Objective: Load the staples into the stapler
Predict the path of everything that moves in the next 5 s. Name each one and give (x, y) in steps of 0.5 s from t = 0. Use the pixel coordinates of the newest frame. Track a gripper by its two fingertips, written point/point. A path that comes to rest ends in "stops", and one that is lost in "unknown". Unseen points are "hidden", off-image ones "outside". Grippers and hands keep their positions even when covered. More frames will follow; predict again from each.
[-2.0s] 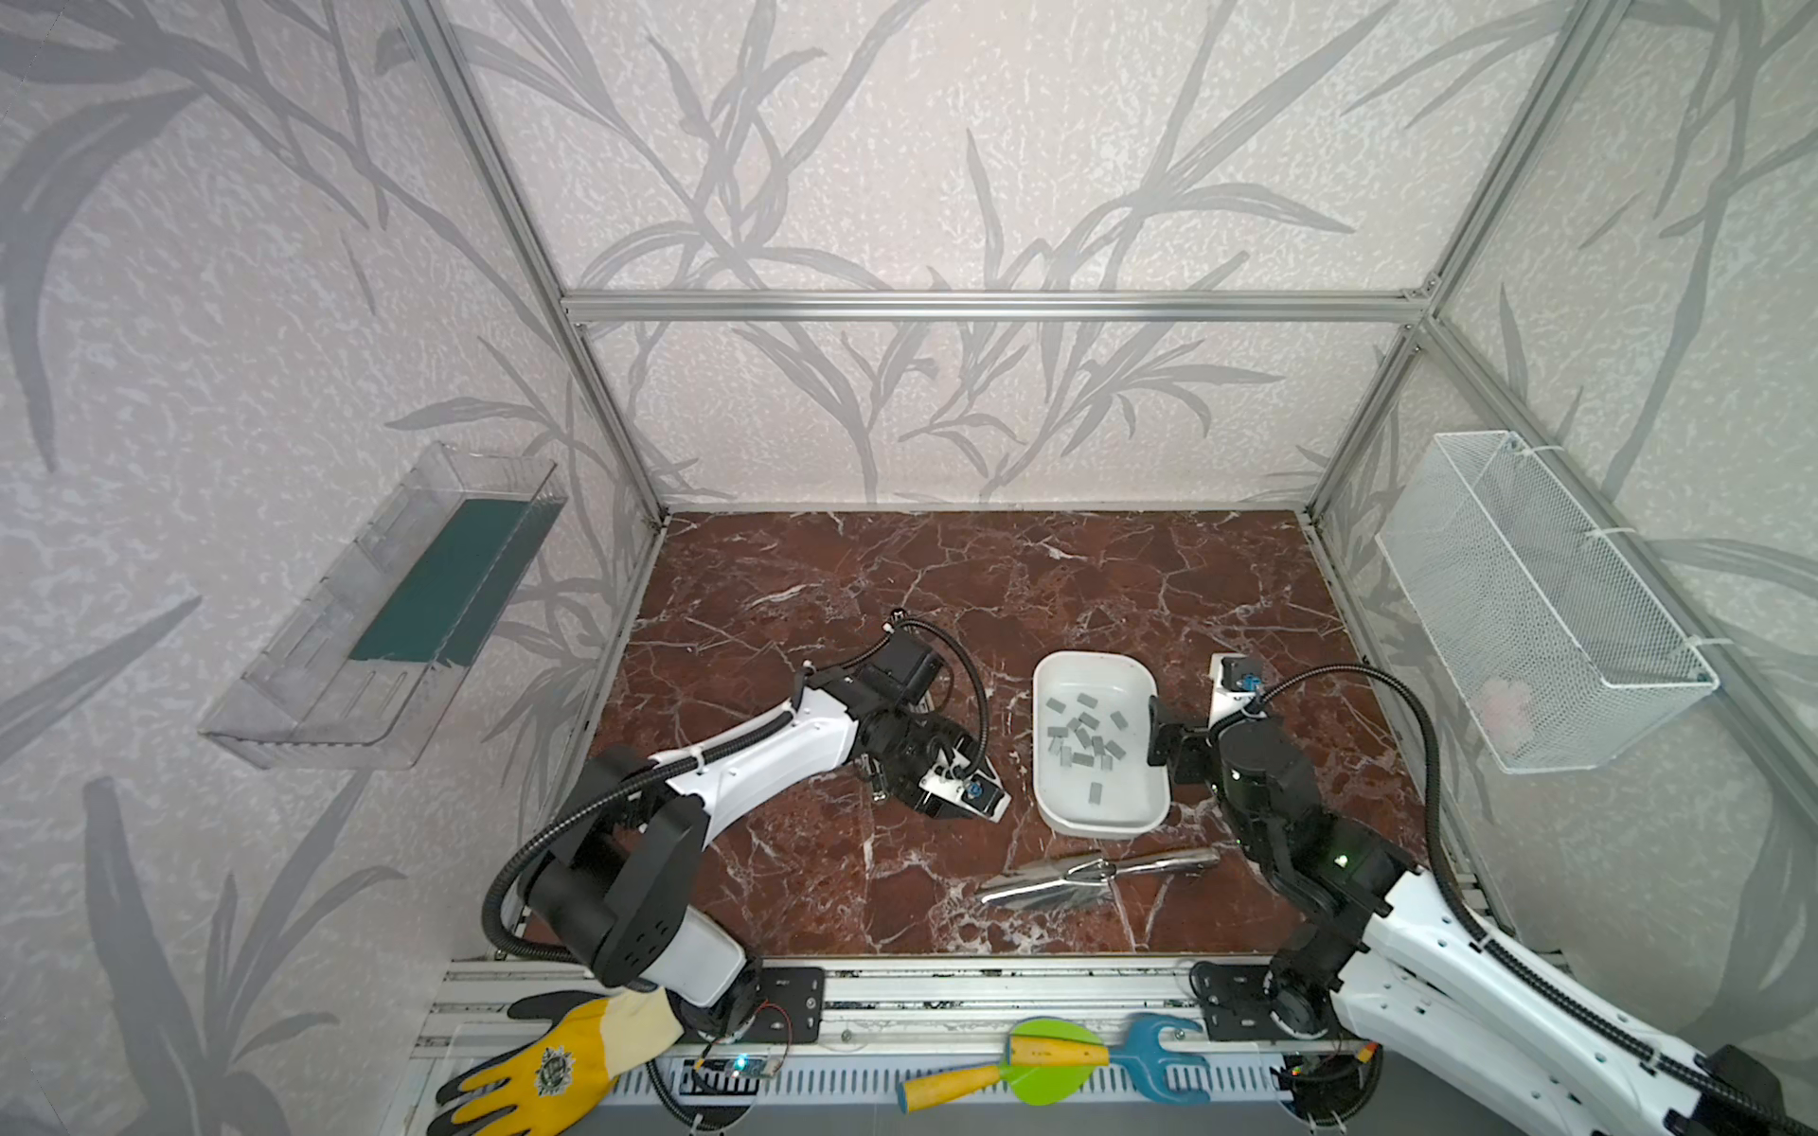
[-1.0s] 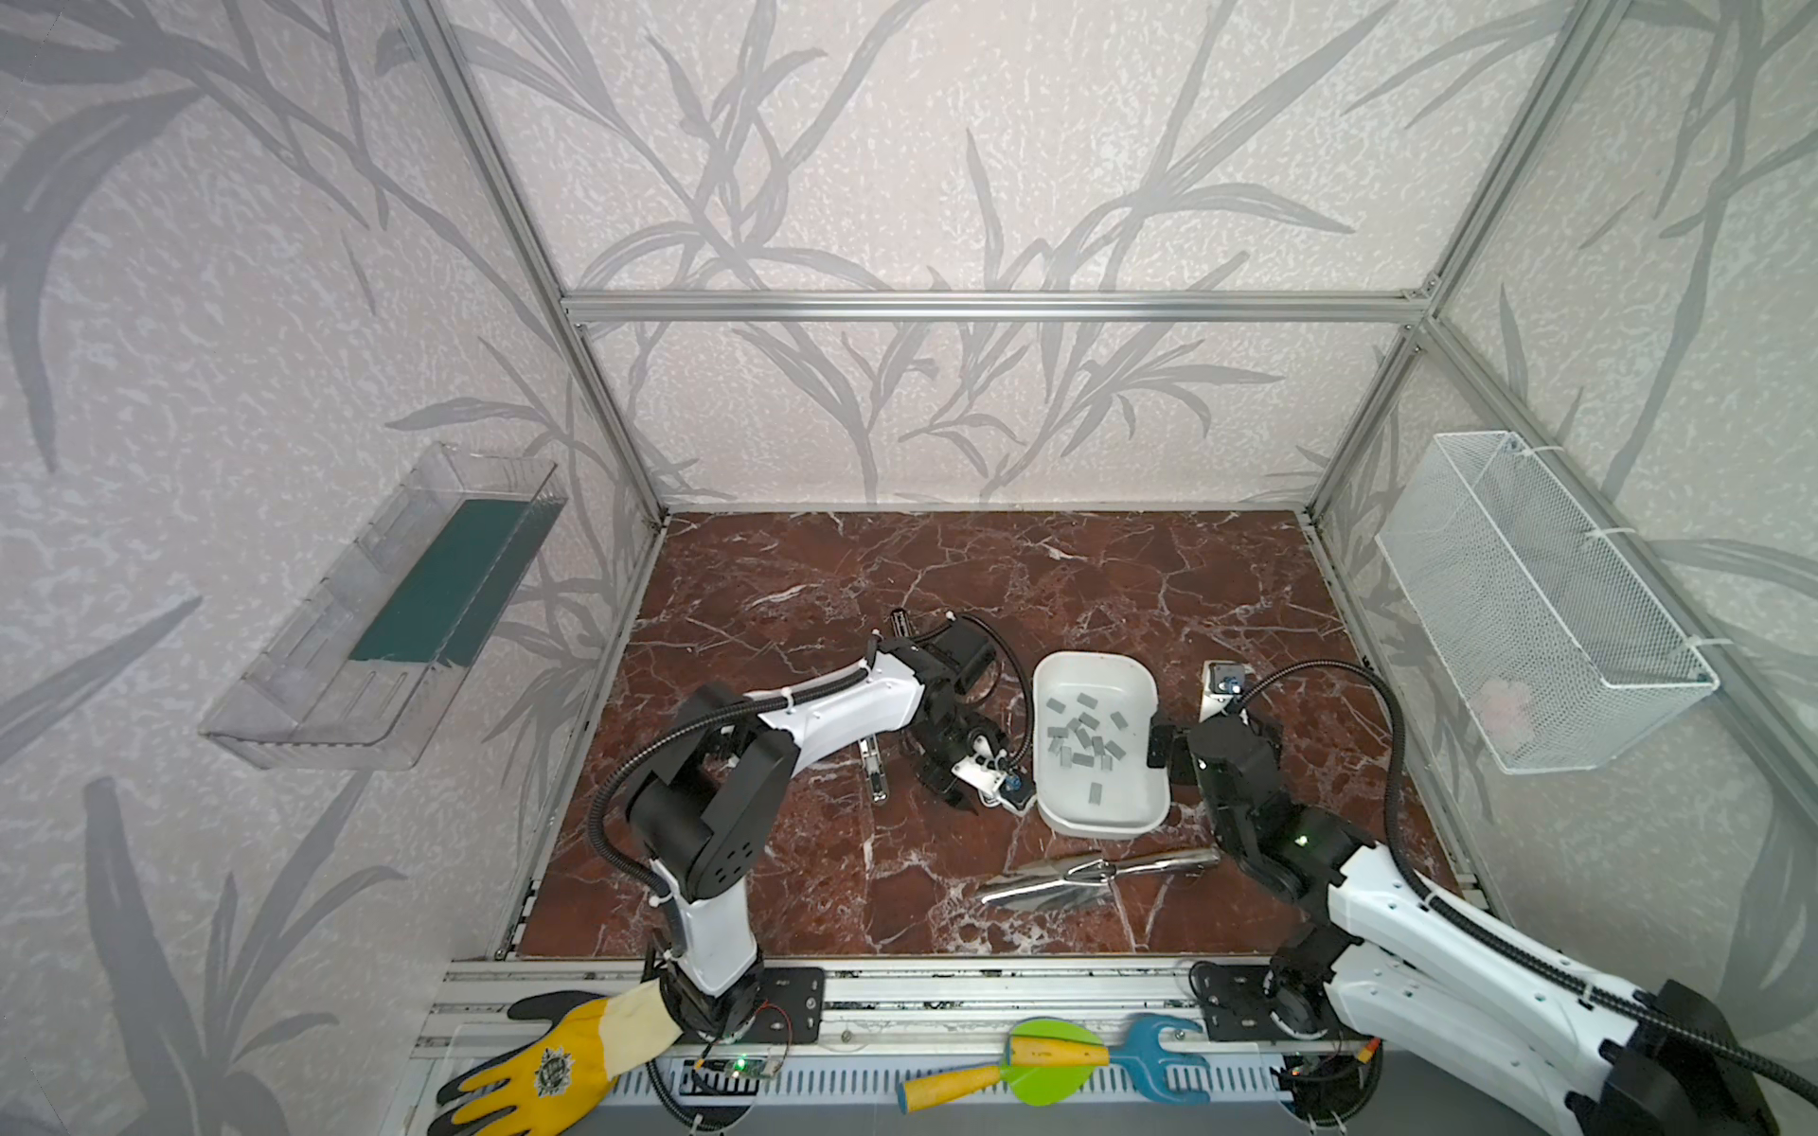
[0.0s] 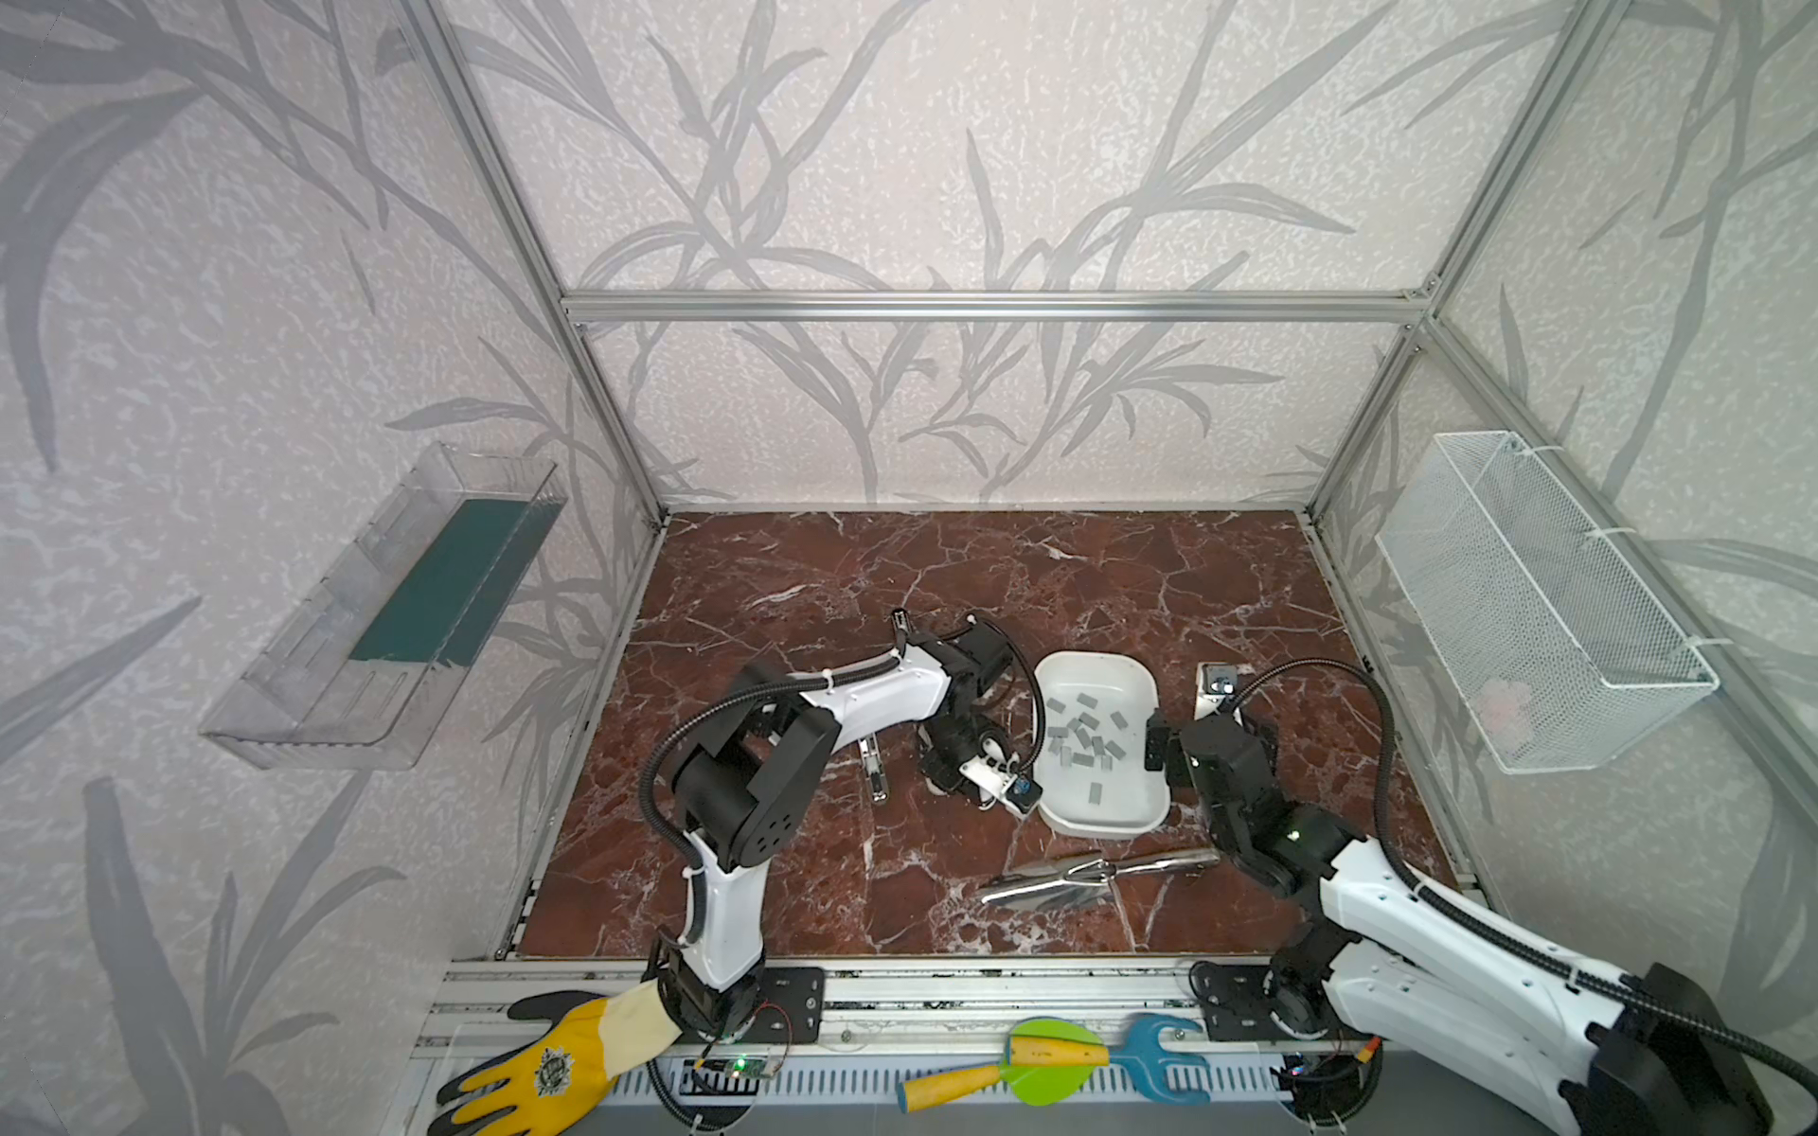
small white stapler: (974, 784) hidden (1014, 701) stops
robot's left gripper: (995, 789)/(980, 805) (1024, 758)/(1014, 771) (1036, 690)/(1031, 708) (1023, 687)/(1020, 705) (1023, 685)/(1020, 703) (1029, 694)/(1027, 712) (1028, 691)/(1026, 710) (1015, 683)/(1014, 702) (985, 667)/(984, 686) (971, 669)/(970, 688) (953, 639)/(955, 673)
robot's right gripper: (1158, 712)/(1237, 714) (1162, 706)/(1242, 710) (1124, 695)/(1166, 696) (1060, 687)/(1079, 692) (1038, 700)/(1050, 703) (1031, 699)/(1037, 700) (1023, 698)/(1027, 699) (1025, 692)/(1027, 693) (1033, 687)/(1035, 688) (1039, 694)/(1041, 694) (1059, 702)/(1061, 702)

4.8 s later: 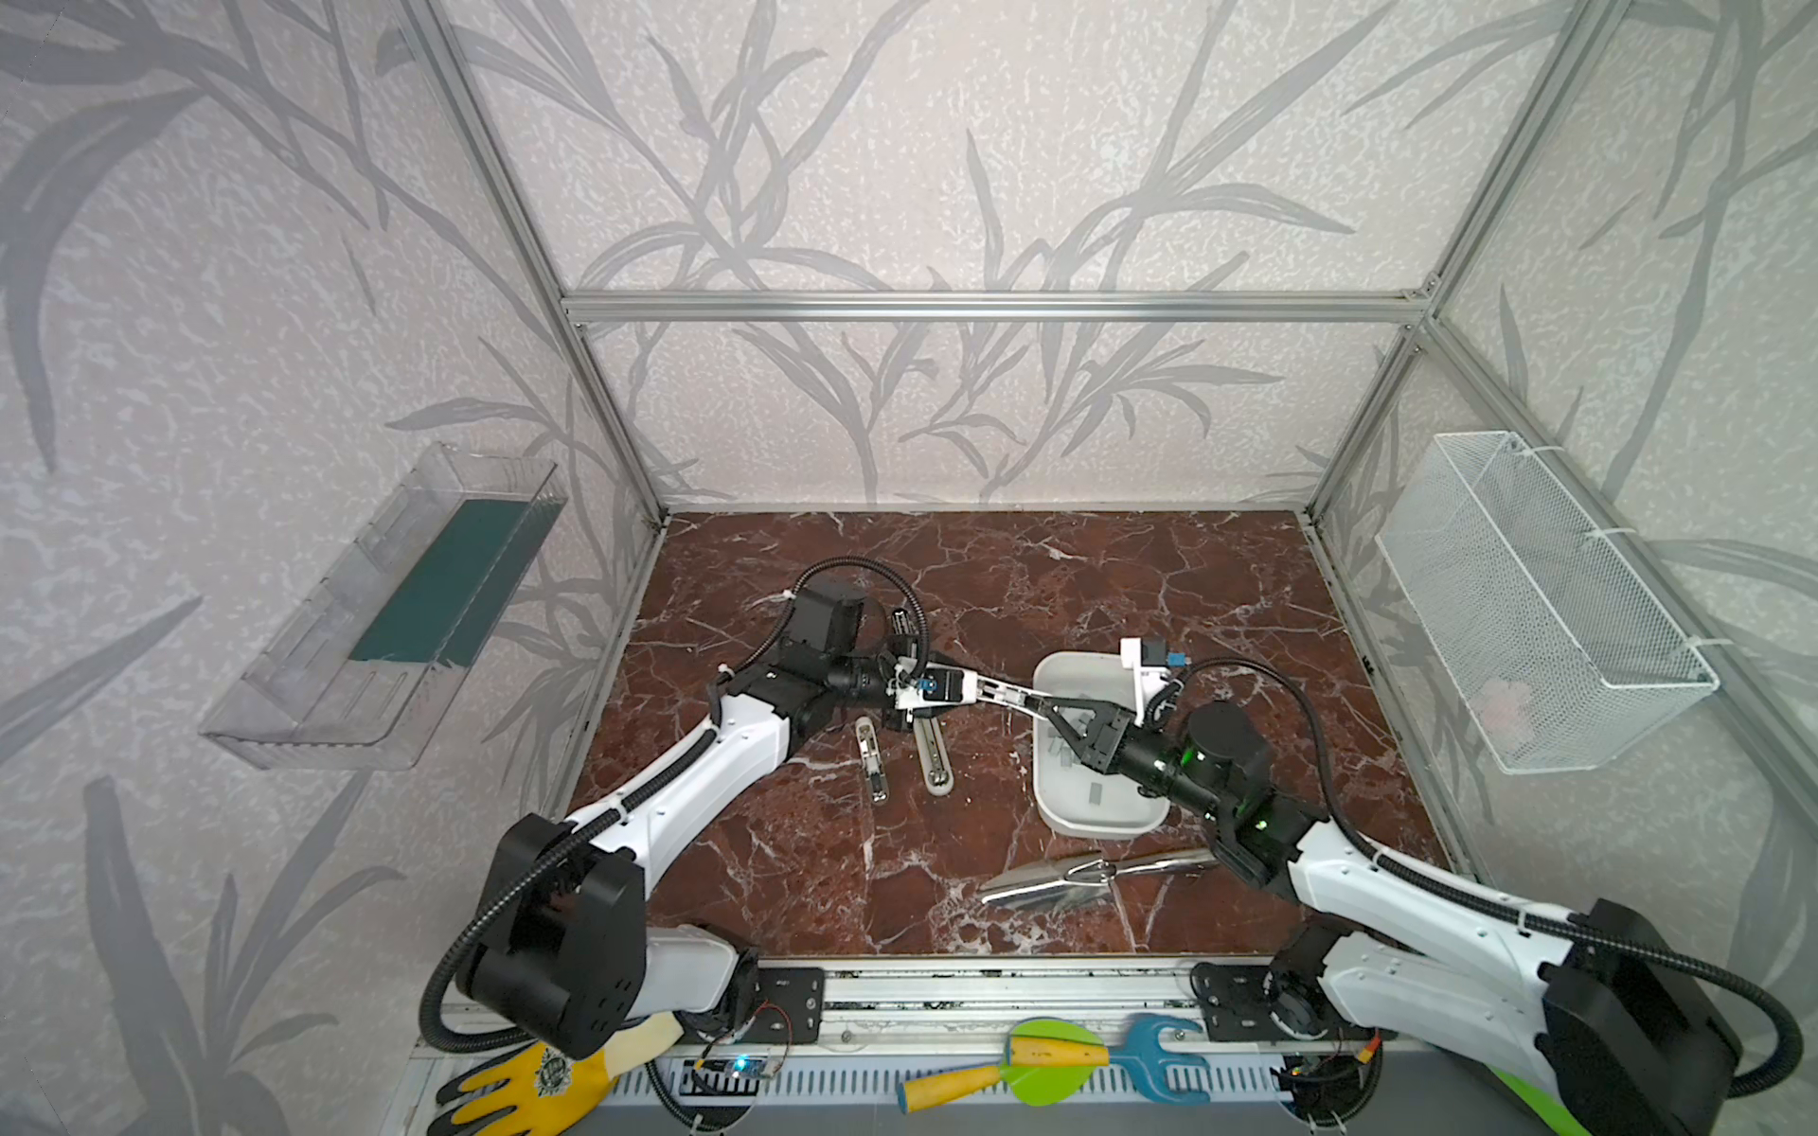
small white stapler: (1003, 690) (1020, 693) (1019, 714) (1024, 735) (1020, 740) (1013, 743) hidden hidden hidden hidden hidden
robot's left gripper: (974, 670)/(973, 694) (955, 624)/(959, 662) (1027, 706)/(1019, 745) (1035, 721)/(1026, 754) (1036, 734)/(1031, 749) (1034, 737)/(1031, 748) (985, 732)/(979, 739) (993, 758)/(985, 764) (998, 770)/(990, 775) (1019, 762)/(989, 782) (1025, 707)/(1000, 744)
robot's right gripper: (1046, 701)/(1047, 702) (1066, 709)/(1068, 710) (1057, 725)/(1059, 726) (1046, 733)/(1049, 734) (1037, 739)/(1039, 740) (1041, 738)/(1052, 742) (1108, 698)/(1128, 708) (1124, 691)/(1145, 706) (1123, 689)/(1144, 705) (1125, 686)/(1145, 702) (1118, 668)/(1143, 680)

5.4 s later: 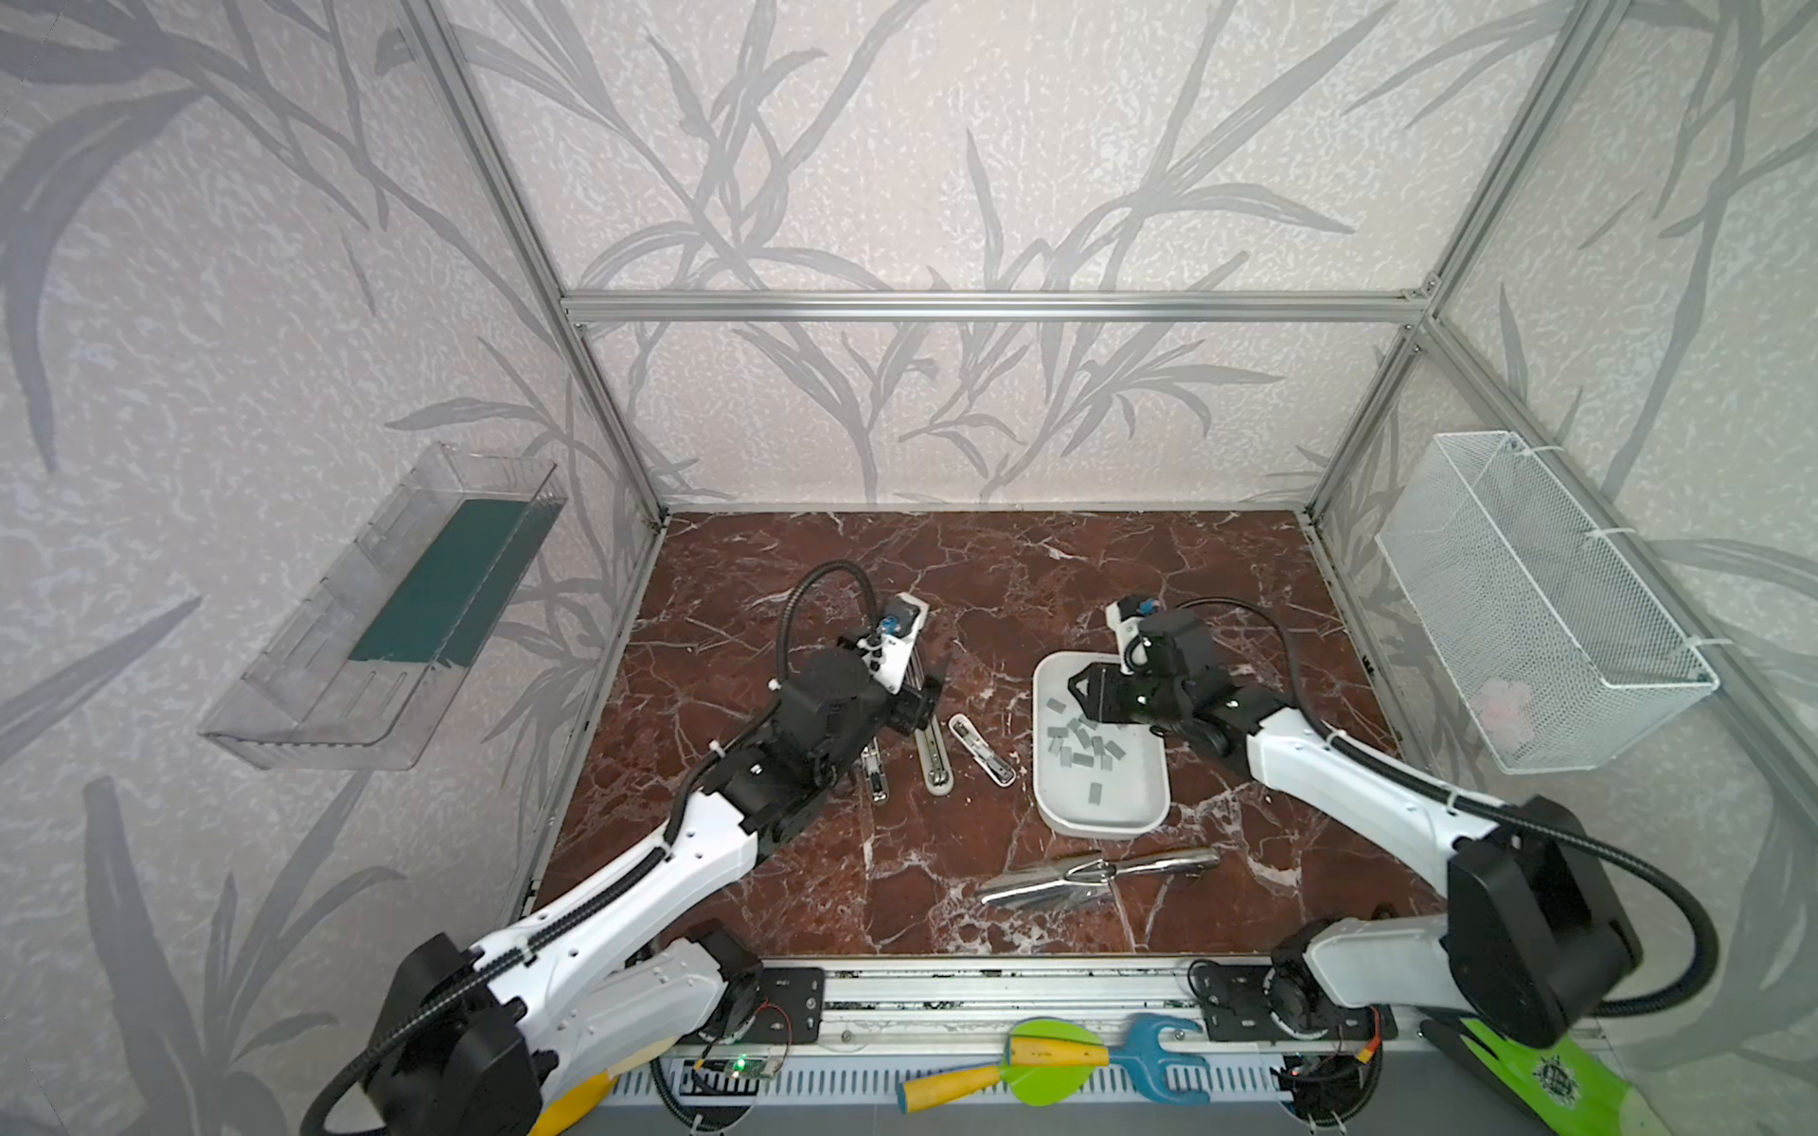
robot's left gripper: (896, 624)/(950, 654) (773, 734)/(846, 727) (761, 739)/(835, 732) (755, 734)/(831, 726) (755, 735)/(831, 726) (756, 735)/(832, 726) (762, 734)/(837, 726) (769, 733)/(843, 728) (837, 742)/(901, 757) (845, 753)/(907, 770) (846, 758)/(908, 773)
robot's right gripper: (1068, 685)/(1094, 686) (1051, 707)/(1075, 701) (1042, 704)/(1067, 694) (1048, 704)/(1064, 698) (1053, 703)/(1067, 699) (1054, 702)/(1064, 699) (1062, 697)/(1071, 694) (996, 732)/(1003, 727) (985, 760)/(991, 754) stops

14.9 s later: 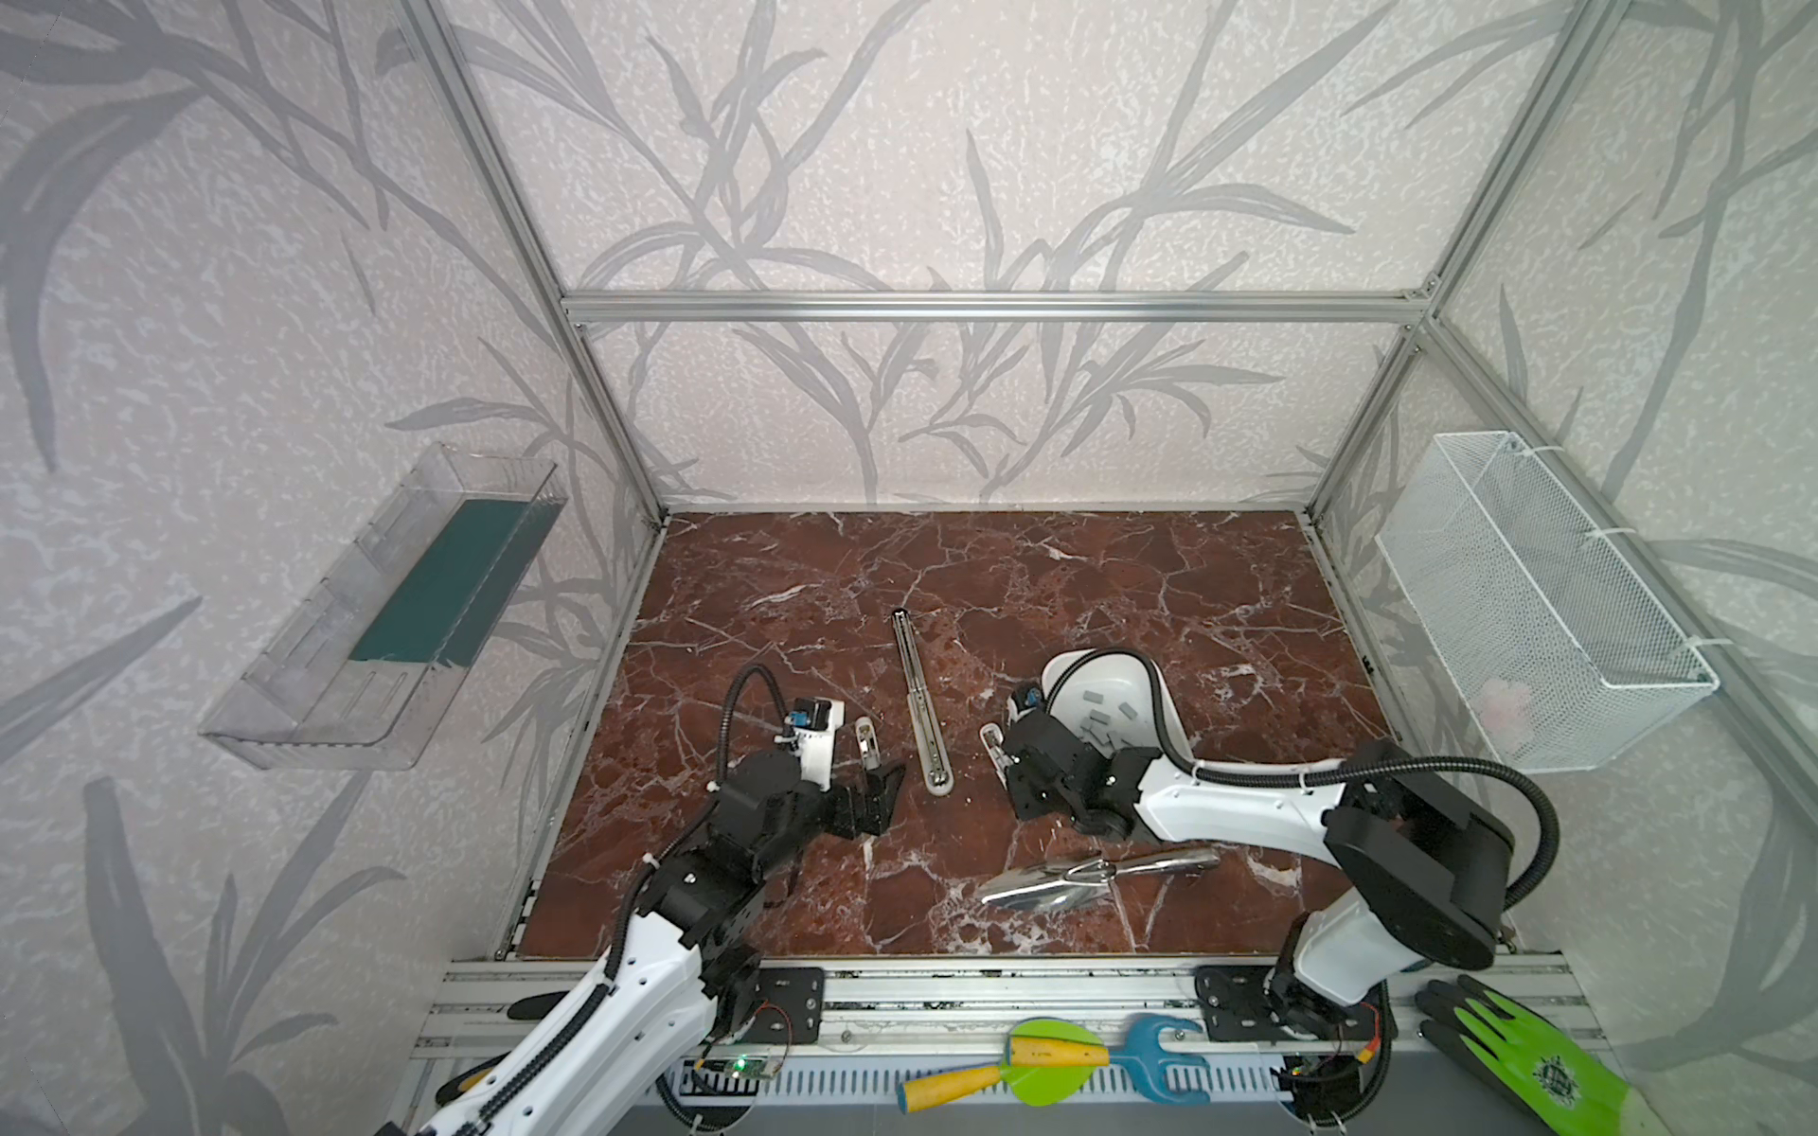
robot's left gripper: (840, 750)/(903, 766) (840, 750)/(903, 766) (840, 750)/(903, 766) (833, 754)/(897, 766) (834, 763)/(899, 774) (835, 761)/(899, 772) (835, 761)/(899, 772) (837, 760)/(901, 771) (837, 760)/(901, 771) (837, 760)/(901, 771) (777, 764)/(847, 751)
robot's right gripper: (1017, 771)/(1027, 767) (1018, 781)/(1027, 778) (1024, 760)/(1041, 754) (1120, 691)/(1147, 690) (1112, 689)/(1136, 687) (1107, 704)/(1132, 704) (1112, 705)/(1129, 706) (1113, 705)/(1129, 706) (1115, 704)/(1130, 705) (1117, 702)/(1127, 703) (1082, 676)/(1091, 675)

